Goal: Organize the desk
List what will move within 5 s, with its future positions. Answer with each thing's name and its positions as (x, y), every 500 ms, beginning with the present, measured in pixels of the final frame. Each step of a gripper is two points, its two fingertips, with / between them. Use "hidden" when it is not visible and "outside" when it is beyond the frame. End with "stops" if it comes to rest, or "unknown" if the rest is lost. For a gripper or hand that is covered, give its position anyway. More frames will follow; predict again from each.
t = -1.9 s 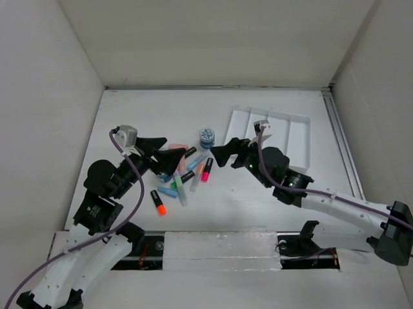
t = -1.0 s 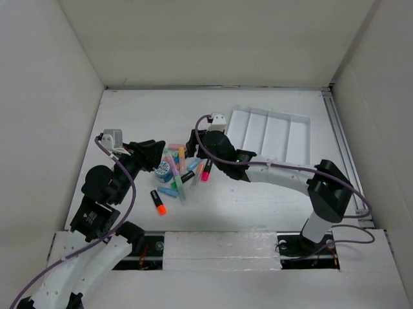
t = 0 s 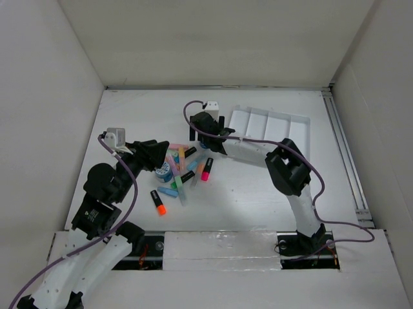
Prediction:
blue jar with patterned lid: (206, 138) (210, 135) (243, 114) (290, 120) (303, 126) (300, 128) stops
robot's left gripper: (158, 139)/(167, 140) (158, 140)/(167, 140) (158, 140)/(167, 141) (158, 140)/(167, 141) (157, 140)/(166, 141) (157, 140)/(166, 141) (147, 139)/(147, 139) (135, 142)/(146, 137) stops
robot's right gripper: (196, 131)/(215, 131) (200, 131)/(215, 131) (242, 95)/(256, 100) (292, 108)/(304, 117) (303, 115)/(314, 125) (296, 107)/(311, 120) (196, 134)/(209, 131) (158, 174)/(173, 162) (152, 168)/(168, 158) (150, 171)/(167, 160) (148, 176)/(164, 164)

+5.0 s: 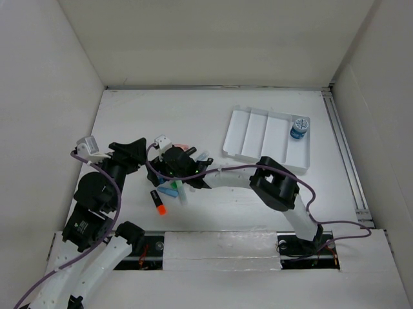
blue jar with patterned lid: (160, 175) (161, 176) (208, 138) (271, 139) (294, 147) (297, 150) stops
pastel green highlighter: (181, 191) (181, 191) (181, 191) (181, 191) (181, 191) (181, 191) (181, 191) (181, 191) (181, 191) hidden (228, 140)
robot's right gripper: (148, 176)/(164, 164) (151, 175)/(164, 166) (184, 137)/(200, 134) (283, 132)/(293, 144) (303, 137)/(311, 152) (299, 133)/(309, 149) (247, 137)/(247, 137) (181, 193)/(194, 189) (179, 193)/(189, 190) (185, 182)/(190, 181) (230, 125)/(234, 127)

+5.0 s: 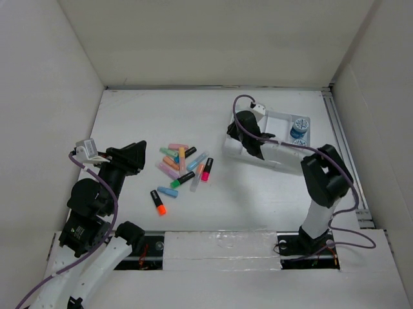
peach highlighter with yellow cap: (182, 161) (182, 161) (182, 161) (182, 161) (184, 159) (219, 144) (232, 139) (234, 139) (234, 139) (234, 139) hidden
grey highlighter with orange cap: (197, 178) (197, 178) (197, 178) (197, 178) (197, 178) (197, 178) (197, 178) hidden hidden hidden (221, 137)
robot's right gripper: (230, 125)/(235, 128) (234, 125)/(241, 130) (184, 151)/(195, 152) (178, 156)/(189, 156) (182, 156)/(187, 157) (222, 127)/(227, 129) (234, 129)/(243, 135) (193, 168)/(203, 169) (193, 175)/(203, 176) (195, 178)/(201, 178) (206, 163)/(211, 163)

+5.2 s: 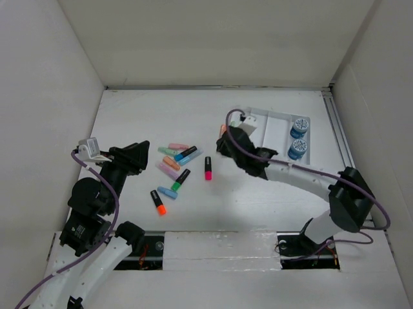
grey highlighter with orange cap: (221, 137) (236, 130) (241, 131) stops
pastel blue highlighter: (190, 158) (190, 158) (190, 158) (190, 158) (190, 158) hidden hidden hidden hidden (238, 124) (238, 122)
robot's right gripper: (219, 140)/(224, 142) (239, 126)/(245, 129) (230, 131)/(230, 131) (186, 154)/(199, 155) (184, 155)/(198, 155) (193, 158)/(203, 158) (197, 157)/(201, 157) (223, 126)/(228, 128) (235, 121)/(241, 124) (229, 125)/(229, 125) (170, 173)/(179, 170)

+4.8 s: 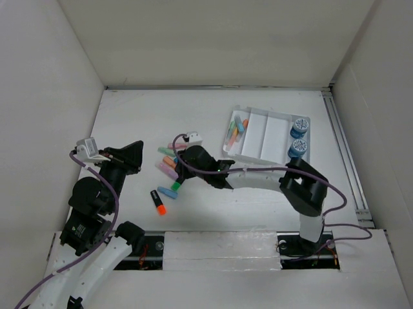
pastel purple highlighter: (167, 171) hidden hidden hidden hidden (235, 138) hidden (235, 141) stops
robot's left gripper: (141, 140)/(141, 140) (136, 141)/(144, 138) (136, 141)/(144, 138) (135, 141)/(143, 139) (135, 142)/(143, 139) (136, 142)/(144, 139) (135, 142)/(143, 139) (131, 142)/(138, 139) stops
robot's right gripper: (176, 166)/(183, 165) (165, 170)/(175, 167) (167, 173)/(175, 170) (167, 167)/(172, 166) (216, 130)/(220, 131) (234, 131)/(243, 138) (198, 156)/(199, 156) (161, 199)/(171, 195) (156, 204)/(167, 199) (161, 200)/(166, 197) (186, 156)/(192, 156)

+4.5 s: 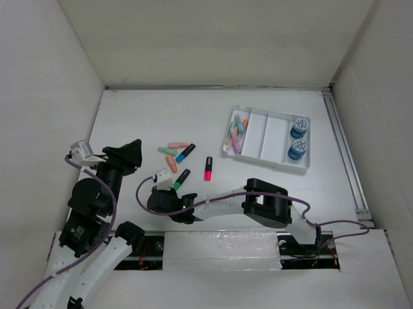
black marker with pink cap: (208, 168) (208, 168) (208, 168) (208, 168) (208, 168) (208, 168) hidden (254, 129) hidden (259, 135) (259, 135)
robot's right gripper: (161, 200)/(166, 197) (186, 156)/(192, 156) (254, 131)/(259, 134) (255, 123)/(264, 131) (208, 154)/(219, 156) (205, 164)/(213, 165) (216, 155)/(222, 156) (253, 124)/(259, 127) (246, 126)/(247, 126) (178, 179)/(192, 178) (172, 174)/(186, 173)

